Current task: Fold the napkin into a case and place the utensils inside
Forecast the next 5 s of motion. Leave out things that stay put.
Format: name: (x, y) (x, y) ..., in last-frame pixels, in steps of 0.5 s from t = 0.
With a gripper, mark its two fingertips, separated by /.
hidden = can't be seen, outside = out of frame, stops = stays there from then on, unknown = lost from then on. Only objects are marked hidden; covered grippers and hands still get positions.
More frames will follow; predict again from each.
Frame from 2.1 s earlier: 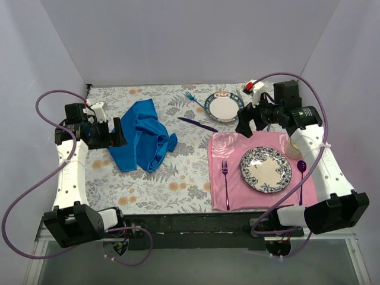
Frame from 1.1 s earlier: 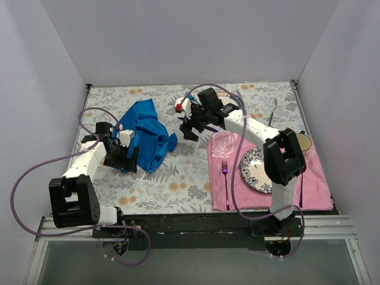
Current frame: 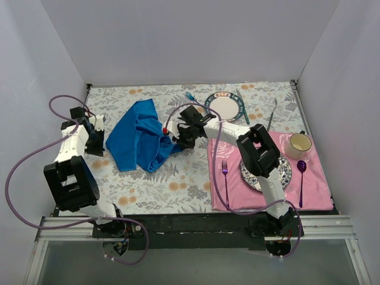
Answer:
blue cloth napkin: (142, 138) (143, 139) (144, 140) (143, 141) (143, 149) (146, 165) (144, 166) (144, 166) (144, 166) (143, 163) (140, 164)
robot's left gripper: (102, 155)/(103, 155) (124, 157)/(141, 160) (133, 159)/(140, 160) (134, 162)/(136, 162) (100, 167)/(101, 167) (78, 192)/(79, 192) (100, 123)/(118, 128) (126, 124)/(135, 125) (135, 123)/(136, 123) (105, 135)/(106, 135) (102, 132)/(103, 132)
robot's right gripper: (181, 149)/(181, 149) (185, 148)/(185, 148) (183, 151)/(185, 133) (180, 151)/(180, 150) (191, 156)/(191, 156) (203, 154)/(203, 154) (201, 148)/(201, 148) (199, 149)/(199, 149) (200, 149)/(200, 149) (191, 131)/(190, 126) (200, 116)/(204, 106)

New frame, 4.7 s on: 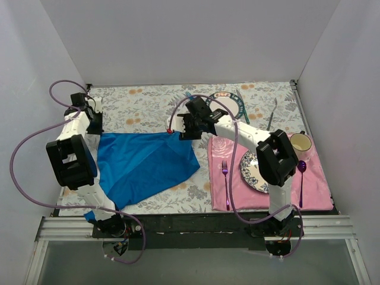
blue cloth napkin: (140, 164) (140, 164) (138, 153) (139, 152) (139, 152) (139, 152) (139, 152) (137, 145) (132, 126) (126, 108) (127, 105)
robot's left gripper: (101, 134)/(102, 134) (102, 131)/(103, 131) (105, 115)/(106, 116) (108, 116)/(109, 117) (107, 114)/(108, 114) (107, 114)/(107, 114) (107, 114)/(108, 115) (106, 114)/(107, 114) (97, 97)/(98, 97) (68, 64)/(69, 64) (27, 67)/(29, 67)
robot's right gripper: (190, 135)/(189, 123) (197, 114)/(203, 108) (194, 129)/(201, 124) (196, 125)/(199, 121) (195, 127)/(199, 123) (192, 129)/(197, 124) (192, 130)/(197, 126) (192, 129)/(192, 129) (186, 103)/(186, 103) (190, 72)/(190, 72) (201, 69)/(201, 69)

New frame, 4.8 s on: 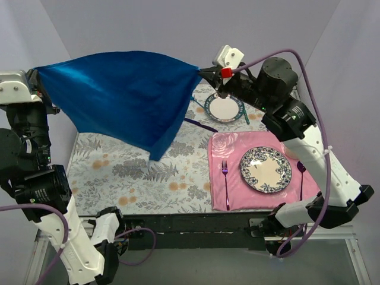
blue cloth napkin: (123, 96) (136, 125) (149, 150) (152, 146) (153, 155) (154, 161) (154, 162) (154, 163) stops
robot's left gripper: (32, 67)/(34, 67) (51, 76)/(53, 76) (93, 107)/(94, 107) (94, 109)/(95, 109) (104, 144)/(105, 144) (106, 163)/(106, 163) (100, 165)/(101, 166) (102, 171)/(102, 171) (98, 169)/(98, 169) (101, 176)/(102, 176) (98, 173)/(99, 173)
robot's right gripper: (198, 71)/(198, 71) (195, 74)/(195, 74) (193, 94)/(193, 94) (190, 96)/(190, 96) (201, 127)/(201, 127) (206, 147)/(206, 147) (206, 156)/(206, 156) (205, 163)/(205, 163) (207, 165)/(207, 165) (207, 172)/(207, 172) (208, 173)/(208, 173)

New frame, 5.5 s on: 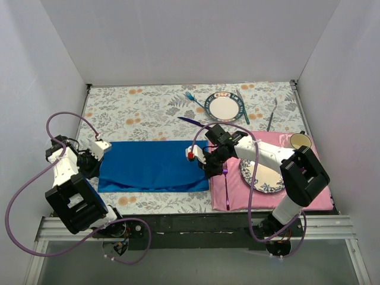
blue cloth napkin: (154, 166) (154, 166) (154, 166) (154, 166) (152, 166) (147, 164) (147, 162) (147, 160) stops
robot's left gripper: (98, 174)/(99, 175) (99, 177)/(100, 178) (91, 162)/(99, 168) (108, 181)/(114, 183) (100, 178)/(104, 179) (93, 156)/(100, 157) (102, 168)/(110, 168) (90, 167)/(98, 164) (84, 170)/(93, 167) stops
robot's right gripper: (206, 178)/(206, 178) (206, 179)/(206, 178) (203, 174)/(202, 167) (202, 178)/(202, 176) (199, 186)/(199, 183) (183, 163)/(183, 160) (189, 163)/(189, 161) (192, 152)/(192, 149) (196, 179)/(195, 172) (198, 190)/(195, 182) (198, 186)/(197, 183)

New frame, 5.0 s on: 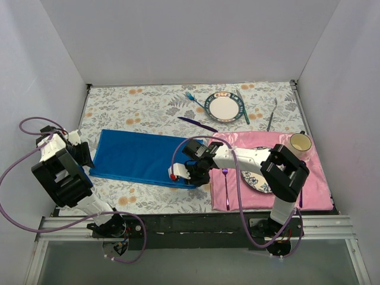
robot's left gripper: (84, 171)/(94, 167) (85, 171)/(94, 168) (86, 171)/(92, 169) (89, 171)/(90, 171) (86, 170)/(87, 169) (83, 166)/(84, 165) (86, 170)/(87, 169) (86, 166)/(93, 164) (99, 172)/(104, 170) (95, 147)/(104, 144) (116, 157)/(125, 154)
robot's right gripper: (198, 186)/(197, 183) (196, 184)/(196, 184) (195, 183)/(195, 183) (195, 183)/(195, 183) (194, 180)/(194, 180) (194, 181)/(194, 181) (196, 184)/(196, 184) (192, 182)/(191, 178) (191, 183)/(190, 181) (173, 180)/(171, 173) (187, 150)/(188, 147)

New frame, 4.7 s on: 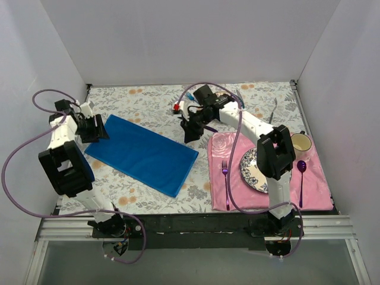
blue cloth napkin: (142, 156) (142, 156) (144, 162) (145, 167) stops
robot's left gripper: (100, 141)/(110, 138) (117, 165)/(126, 162) (113, 153)/(122, 151) (119, 134)/(133, 131) (126, 134)/(138, 129) (132, 153)/(142, 143) (125, 139)/(137, 132) (142, 149)/(147, 146) (146, 156)/(148, 155) (145, 158)/(146, 158) (145, 158)/(146, 158)
robot's right gripper: (184, 143)/(184, 139) (192, 159)/(192, 157) (184, 194)/(183, 191) (178, 164)/(178, 154) (162, 147)/(163, 135) (162, 163)/(163, 157) (170, 181)/(171, 179) (167, 182)/(169, 180) (161, 191)/(164, 194) (164, 193)/(167, 197) (164, 200)/(167, 202)

